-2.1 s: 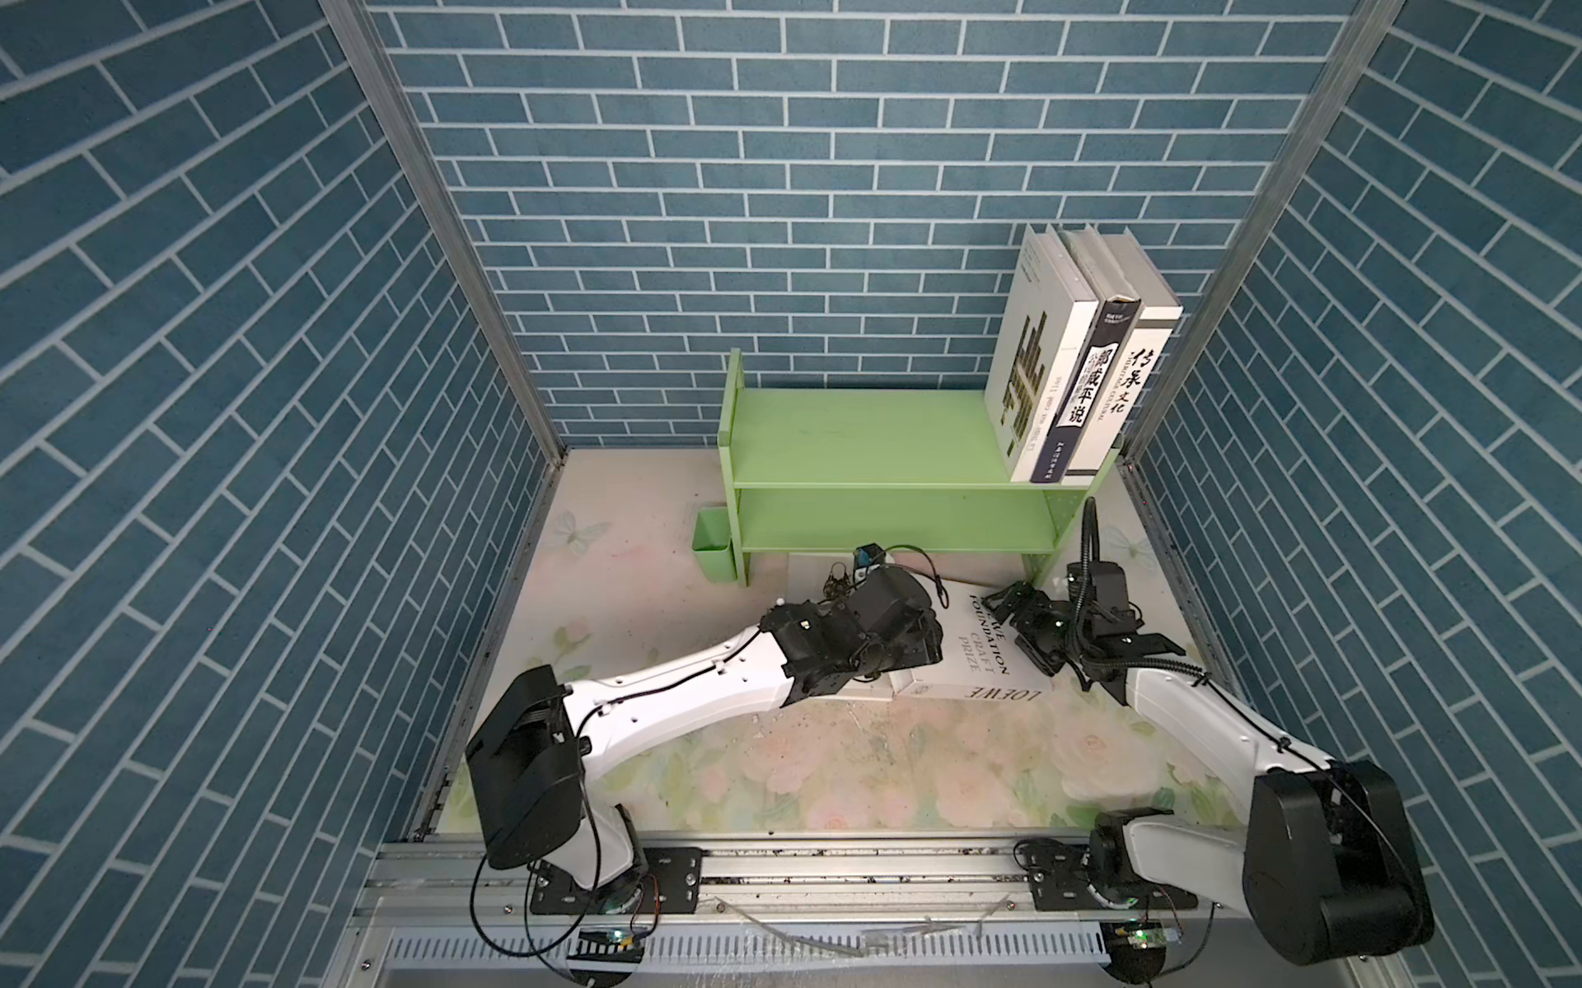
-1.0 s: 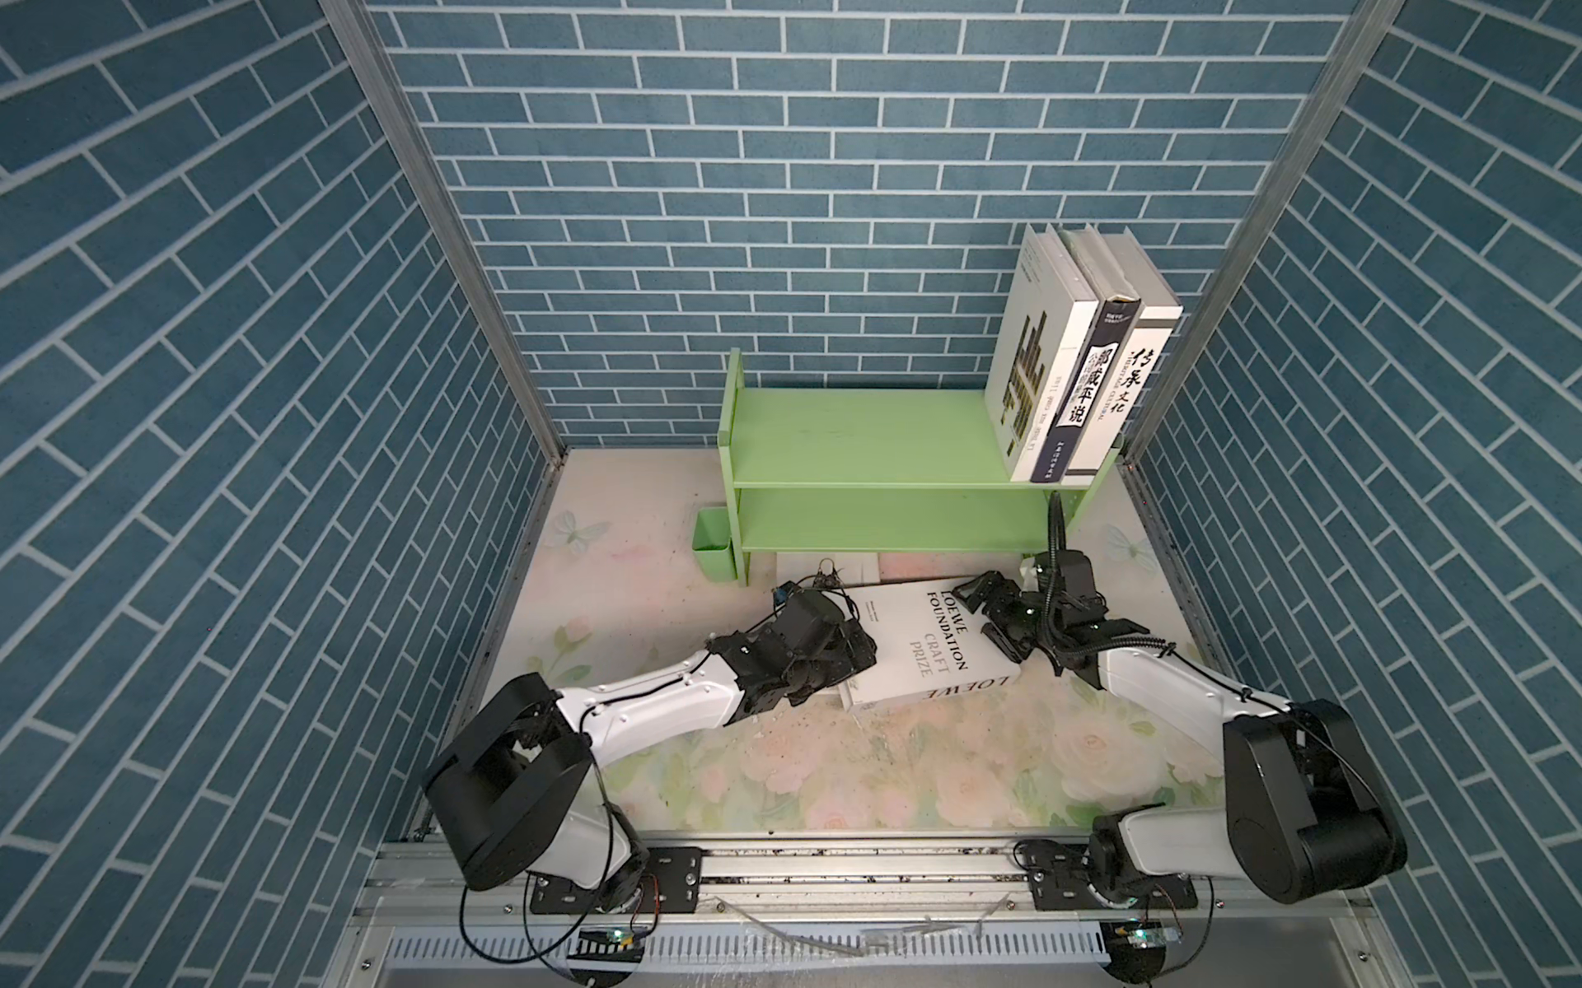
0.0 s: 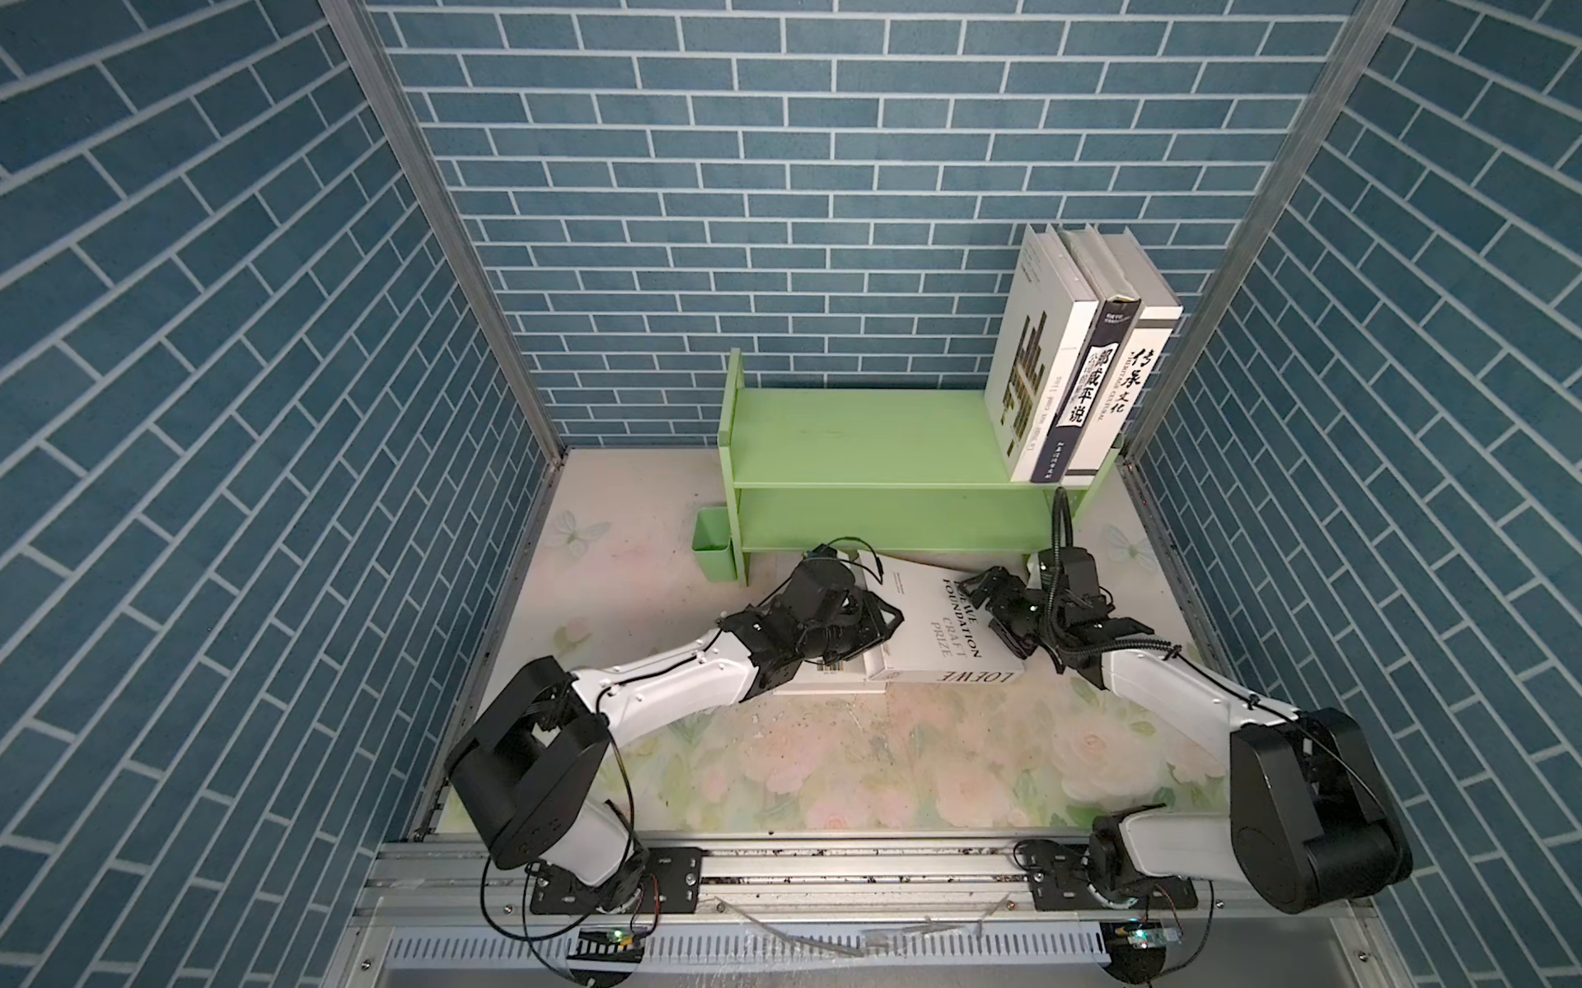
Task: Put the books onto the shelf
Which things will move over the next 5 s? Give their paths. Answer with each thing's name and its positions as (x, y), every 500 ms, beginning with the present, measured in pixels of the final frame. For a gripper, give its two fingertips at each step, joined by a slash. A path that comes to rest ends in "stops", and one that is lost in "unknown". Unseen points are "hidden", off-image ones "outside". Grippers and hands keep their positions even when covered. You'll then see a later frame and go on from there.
large white LOEWE book: (947, 625) (934, 640) (895, 630) (868, 552) (854, 545) (845, 534) (859, 518) (872, 519) (868, 528) (856, 536) (858, 538)
robot's left gripper: (883, 627)/(902, 616) (869, 635)/(890, 622) (829, 626)/(852, 611) (786, 554)/(811, 539) (783, 549)/(809, 533) (770, 539)/(795, 521) (793, 523)/(814, 500) (806, 522)/(826, 497) (805, 527)/(824, 502) (794, 535)/(812, 508) (788, 526)/(816, 484)
robot's right gripper: (959, 588)/(988, 623) (973, 583)/(1008, 616) (993, 593)/(1032, 629) (1048, 516)/(1098, 530) (1020, 510)/(1078, 495) (878, 581)/(934, 511) (860, 611)/(910, 533) (872, 597)/(920, 531) (870, 577)/(901, 532) (868, 581)/(882, 549) (866, 575)/(883, 544)

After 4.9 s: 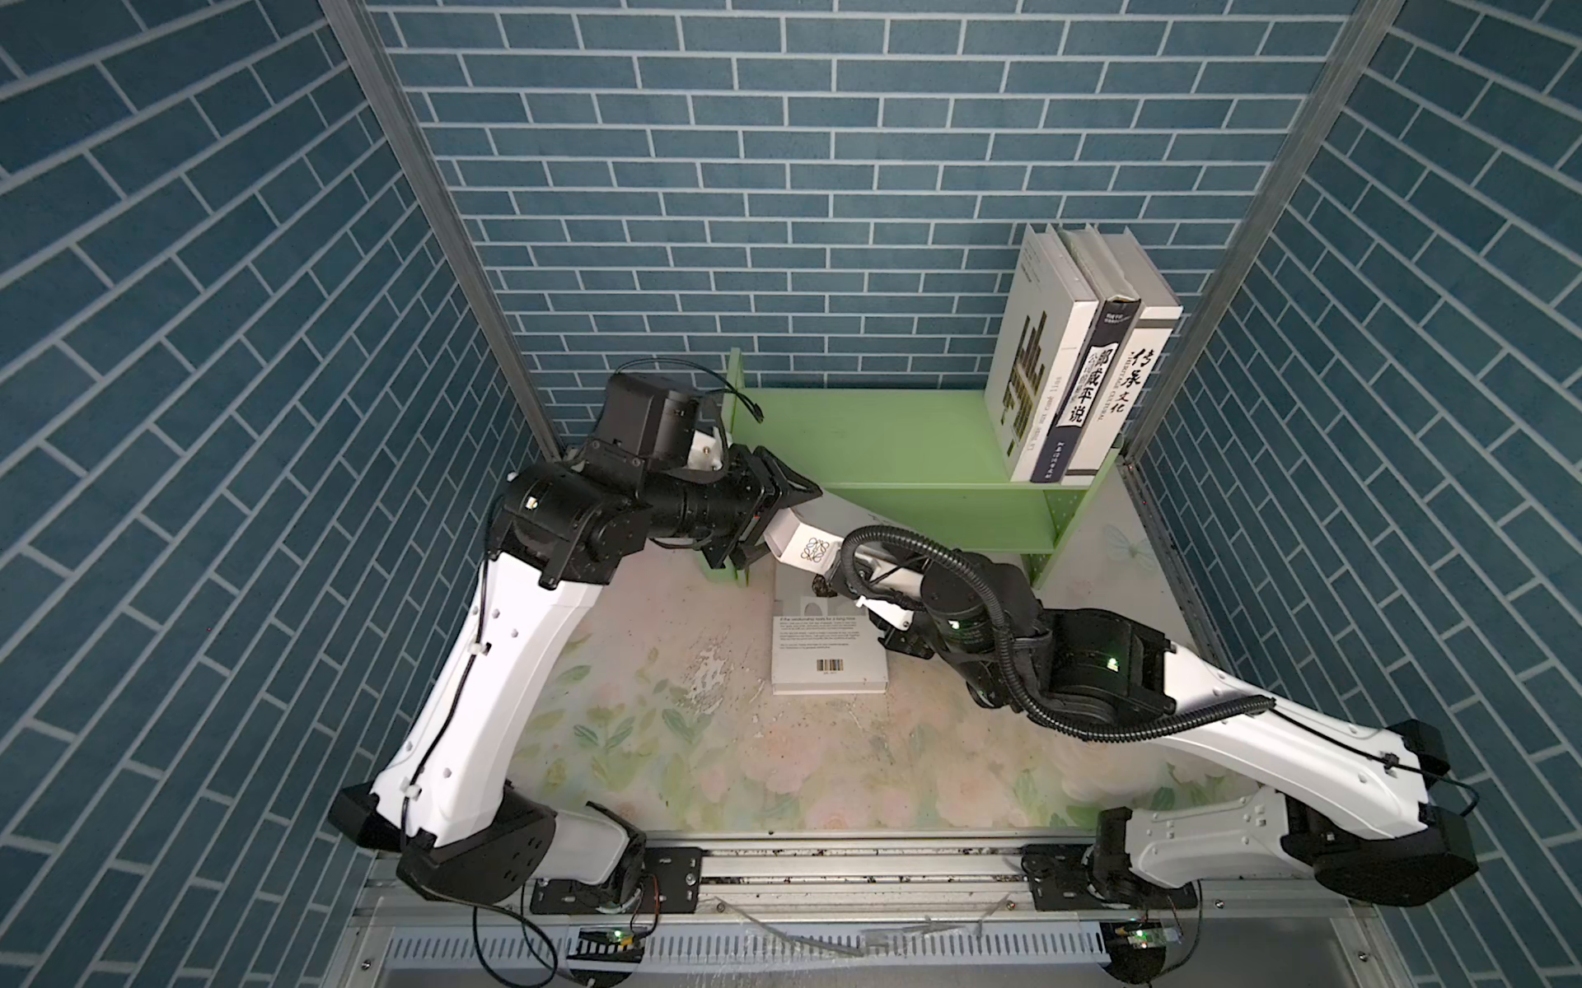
large white LOEWE book: (858, 538) (858, 538) (909, 491) (961, 444) (974, 422) (997, 390) (1027, 363) (1031, 349) (1045, 360) (1041, 368) (931, 362)
robot's left gripper: (790, 530)/(818, 490) (780, 522)/(811, 474) (737, 500)/(769, 450) (742, 498)/(774, 455) (760, 477)/(795, 440) (783, 481)/(818, 445) (822, 497)/(858, 463) (895, 467)/(916, 437) (944, 428)/(950, 399) (950, 420)/(952, 404) (871, 397)/(875, 379)
robot's right gripper: (867, 576)/(884, 545) (864, 573)/(882, 543) (877, 539)/(904, 515) (950, 474)/(985, 463) (959, 455)/(994, 448) (976, 427)/(1009, 427) (997, 398)/(1028, 404) (1009, 377)/(1026, 391) (1044, 388)/(1046, 406) (1043, 394)/(1039, 413) (1008, 402)/(1027, 441)

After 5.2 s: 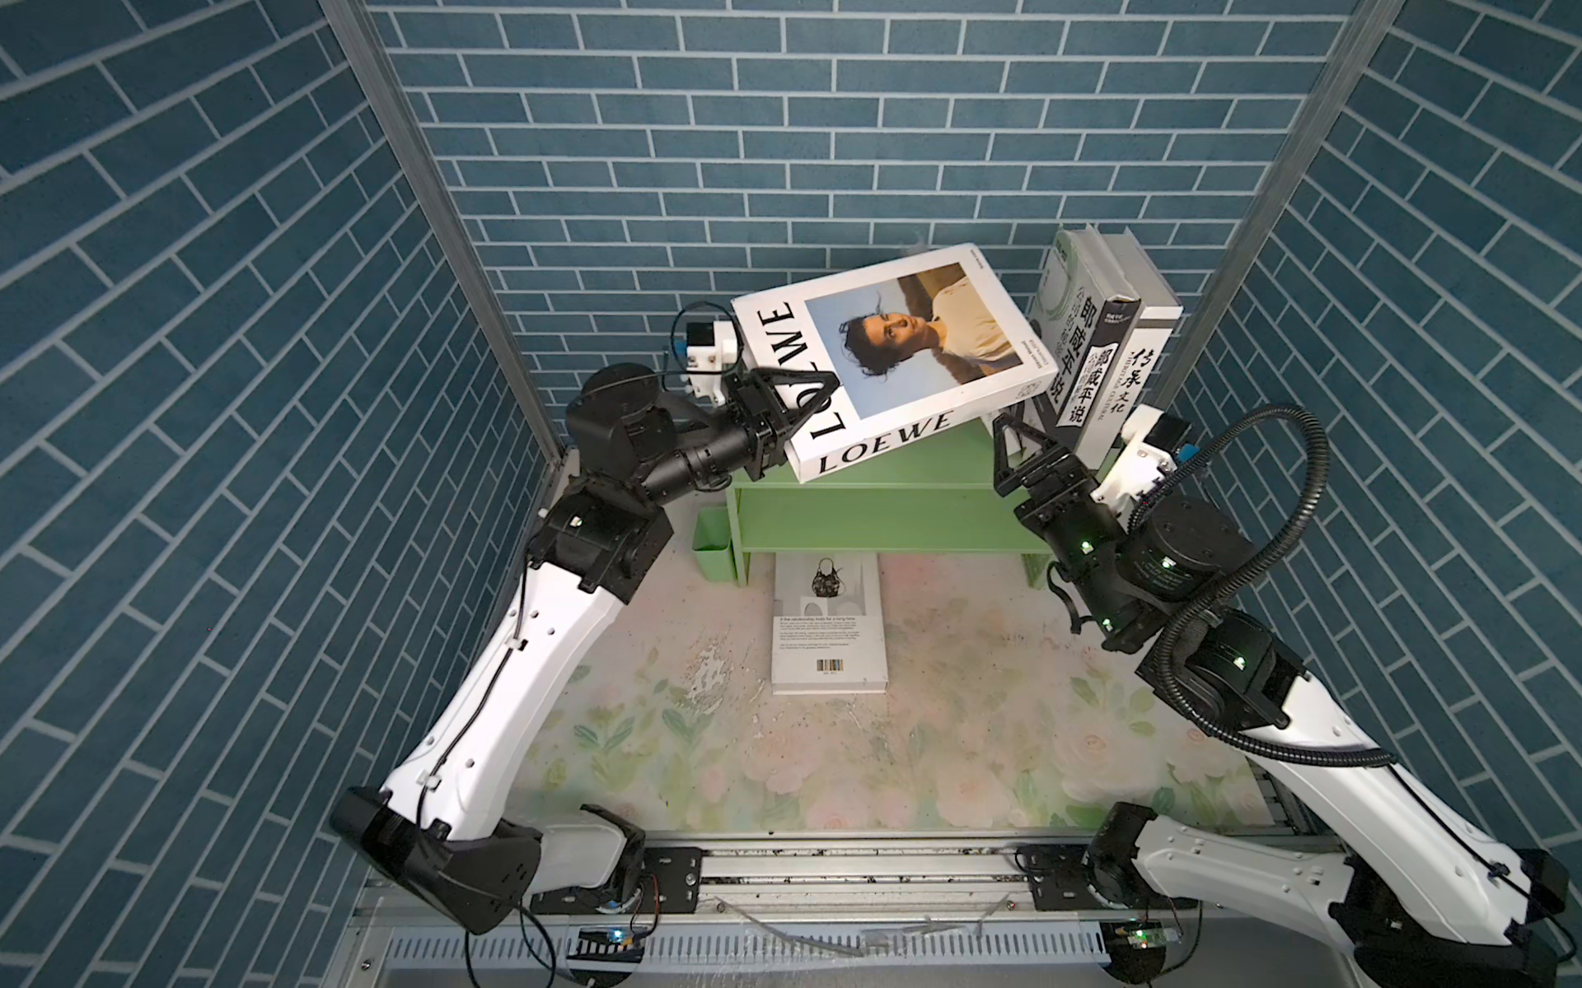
large white LOEWE book: (895, 361) (856, 433) (839, 510) (831, 590) (849, 594) (854, 606) (847, 631) (854, 651) (875, 650) stops
robot's left gripper: (829, 399)/(835, 380) (796, 470)/(809, 447) (762, 558)/(776, 541) (772, 614)/(785, 598) (799, 610)/(812, 595) (798, 629)/(811, 616) (790, 646)/(808, 629) (768, 683)/(805, 651) (728, 625)/(783, 597) (735, 495)/(795, 487) (765, 452)/(822, 437)
robot's right gripper: (1000, 419)/(1034, 451) (951, 453)/(1026, 439) (949, 458)/(1027, 437) (947, 463)/(1024, 442) (968, 468)/(1048, 452) (966, 467)/(1047, 451) (952, 469)/(1031, 453) (933, 473)/(1011, 457) (913, 464)/(992, 448) (895, 407)/(972, 411) (948, 396)/(1016, 413)

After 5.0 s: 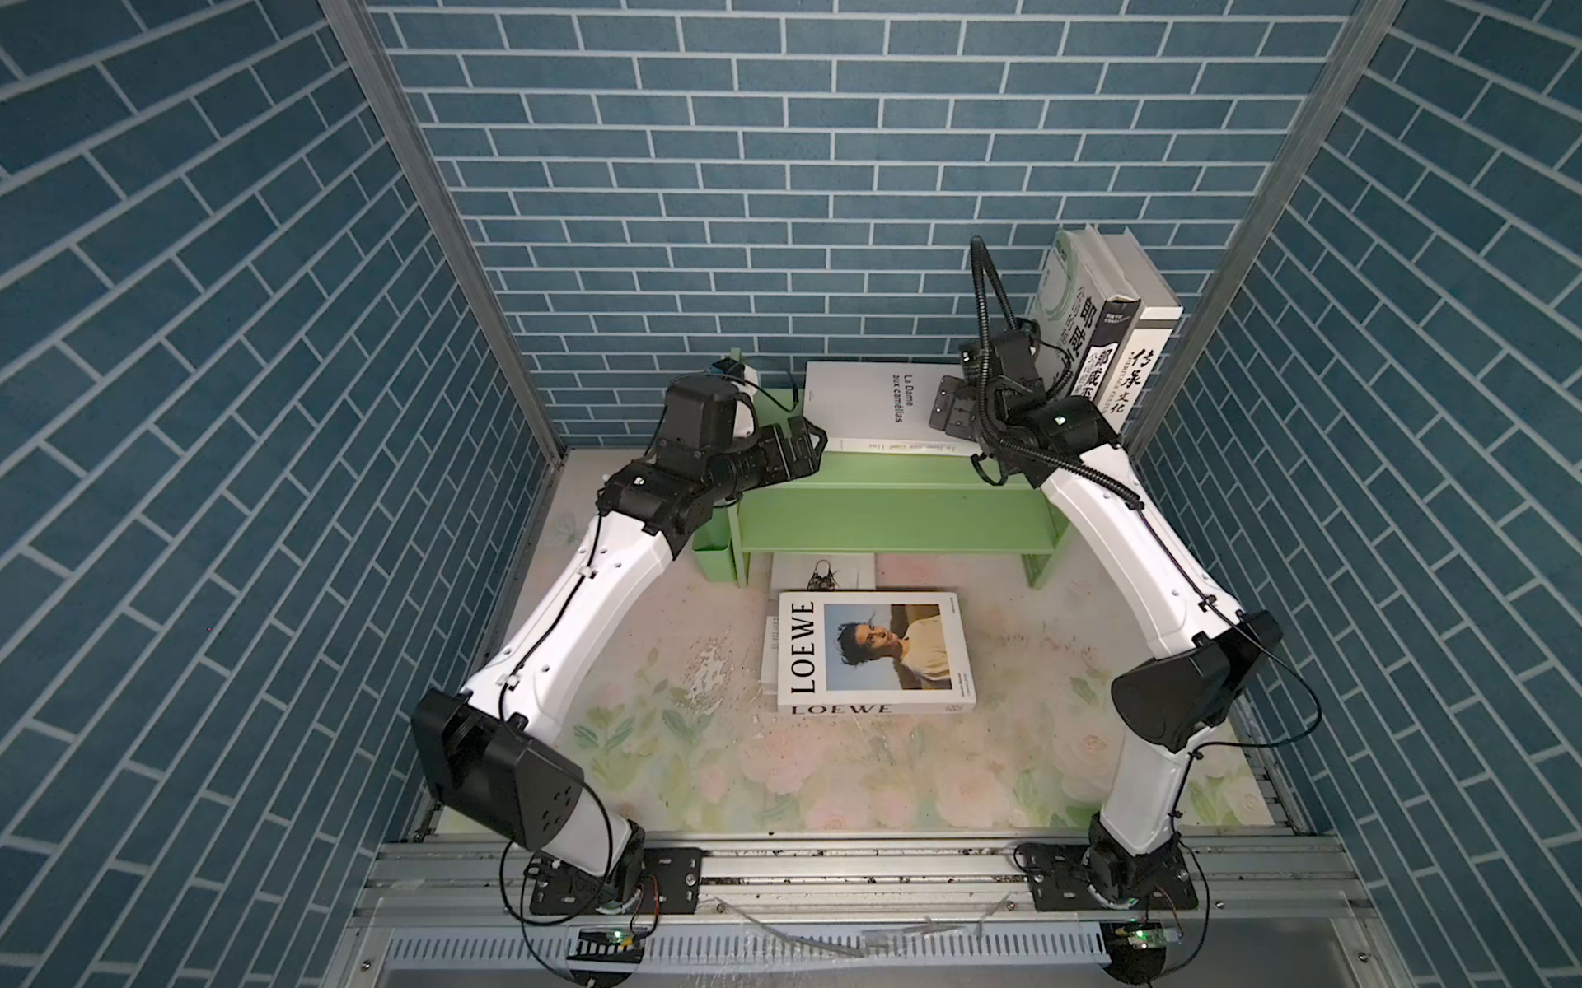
white La Dame aux camélias book: (900, 408) (896, 406) (893, 405) (902, 400) (871, 377) (850, 366) (850, 366) (835, 373) (855, 390) hidden hidden
robot's left gripper: (766, 451)/(824, 435) (790, 435)/(847, 420) (806, 436)/(860, 420) (808, 428)/(862, 412) (844, 393)/(899, 385) (867, 402)/(921, 398) (853, 394)/(912, 394) (852, 382)/(914, 380) (834, 400)/(896, 387) (809, 406)/(868, 391) (814, 415)/(871, 402)
robot's right gripper: (947, 397)/(1015, 414) (947, 404)/(1012, 423) (940, 422)/(999, 441) (942, 426)/(995, 447) (907, 428)/(954, 453) (898, 455)/(948, 476) (872, 438)/(927, 432) (861, 446)/(916, 433) (904, 457)/(964, 444) (949, 426)/(1021, 424) (1055, 425)/(1128, 444)

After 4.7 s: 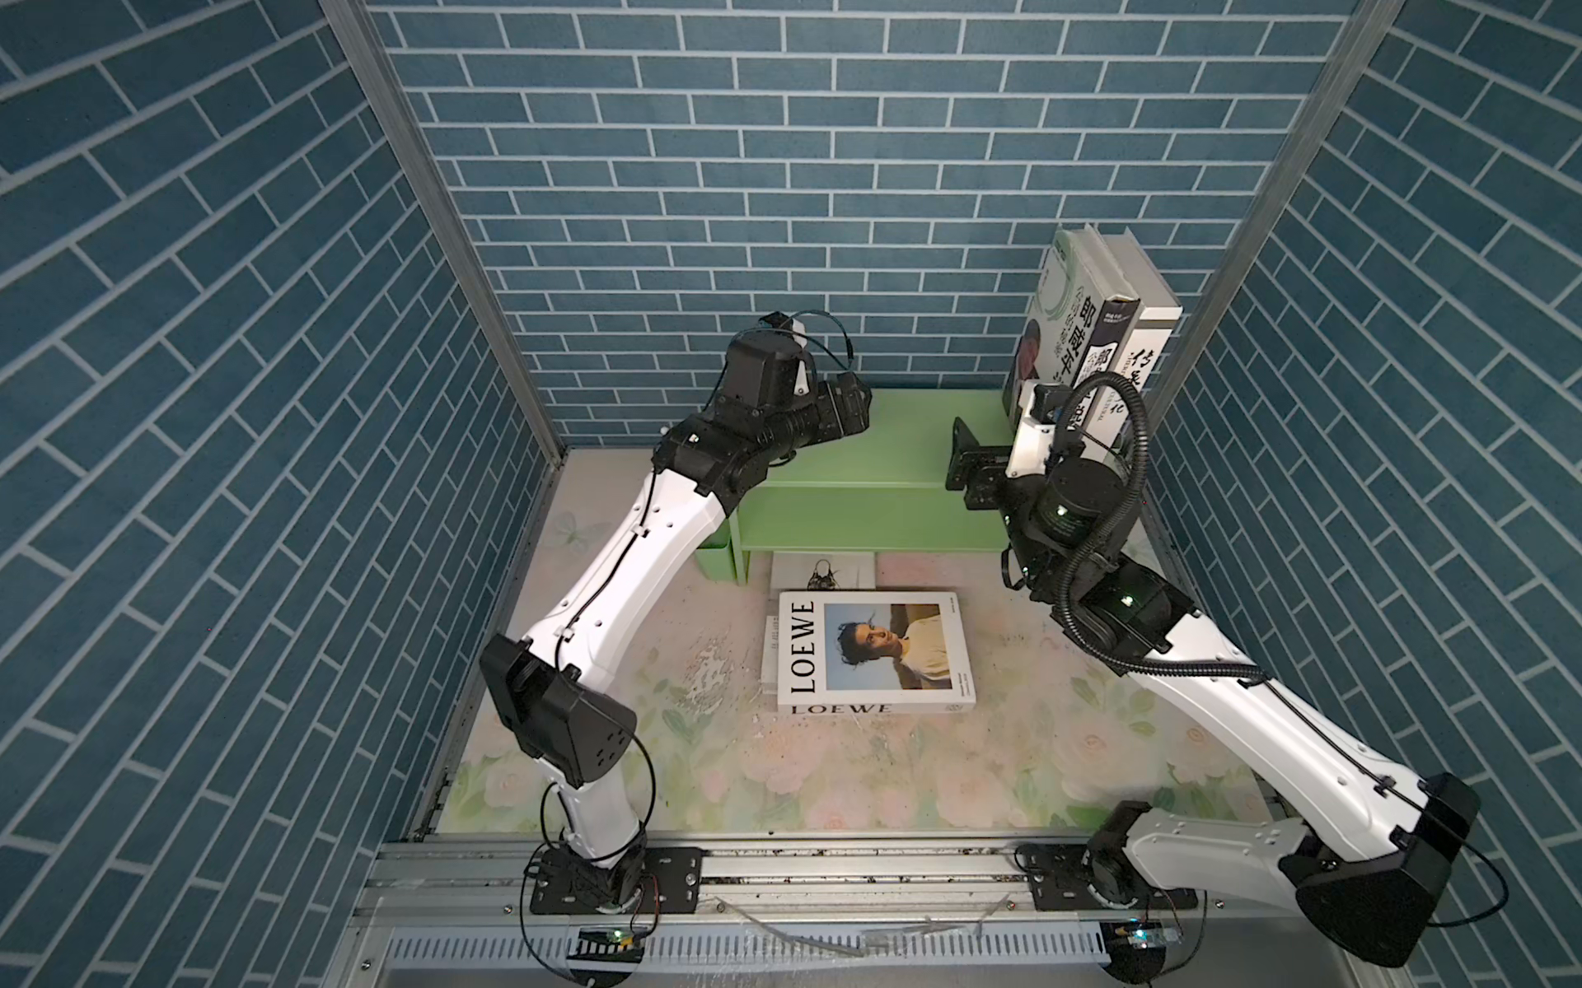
green shelf: (900, 474) (900, 474) (900, 474) (900, 474) (900, 474) (900, 474) (898, 473) (871, 472) (821, 472) (789, 473) (772, 476)
dark-spined Chinese book: (1073, 356) (1073, 356) (1073, 356) (1073, 356) (1073, 356) (1073, 356) (1071, 354) (1035, 357) (971, 363) (937, 365) (918, 369)
white Chinese calligraphy book: (1115, 356) (1115, 356) (1115, 356) (1115, 356) (1115, 356) (1115, 356) (1113, 356) (1076, 361) (1010, 368) (976, 369) (956, 372)
robot's left gripper: (808, 407)/(867, 391) (808, 417)/(867, 405) (802, 481)/(859, 472) (754, 535)/(813, 520) (702, 487)/(763, 466) (719, 456)/(760, 444) (712, 448)/(736, 440) (688, 441)/(705, 434) (619, 443)/(636, 435) (589, 445)/(606, 436) (563, 453)/(579, 444)
robot's right gripper: (959, 421)/(1032, 420) (1105, 462)/(1174, 494) (1113, 491)/(1174, 537) (1102, 534)/(1134, 590) (1160, 485)/(1189, 545) (1151, 447)/(1171, 502) (1121, 439)/(1133, 487) (1062, 435)/(1076, 479) (1001, 443)/(1022, 484) (969, 454)/(991, 495) (959, 439)/(978, 480)

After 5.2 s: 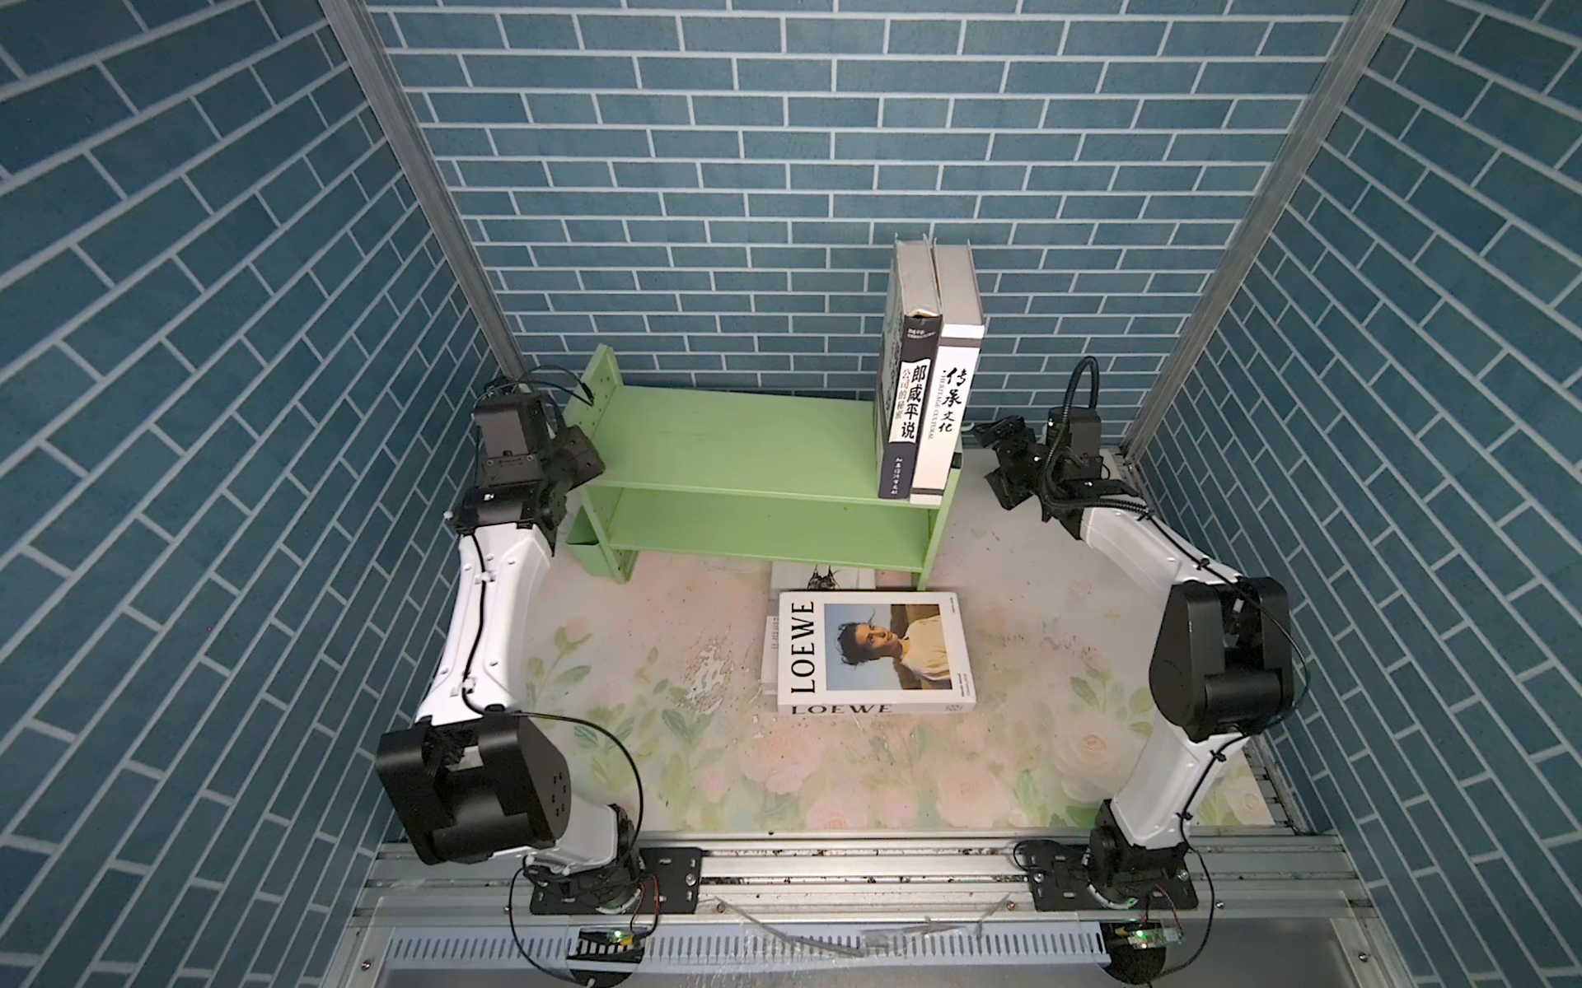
white La Dame aux camélias book: (905, 445) hidden hidden hidden hidden (913, 428) (970, 402) (1057, 318) (1130, 219) (1106, 182) (1122, 188)
robot's left gripper: (563, 452)/(579, 443) (564, 452)/(579, 444) (565, 453)/(581, 444) (564, 457)/(580, 448) (562, 467)/(580, 455) (559, 476)/(594, 450) (551, 473)/(602, 436) (538, 460)/(598, 421) (541, 398)/(600, 366) (682, 366)/(727, 353) (780, 342)/(819, 342)
robot's right gripper: (971, 428)/(984, 473) (947, 427)/(947, 474) (938, 424)/(931, 466) (920, 433)/(912, 466) (915, 446)/(911, 457) (954, 425)/(948, 436) (1010, 411)/(1001, 422) (1098, 358)/(1085, 367) (1185, 252)/(1172, 261) (1168, 189)/(1153, 199) (1266, 192)/(1249, 202)

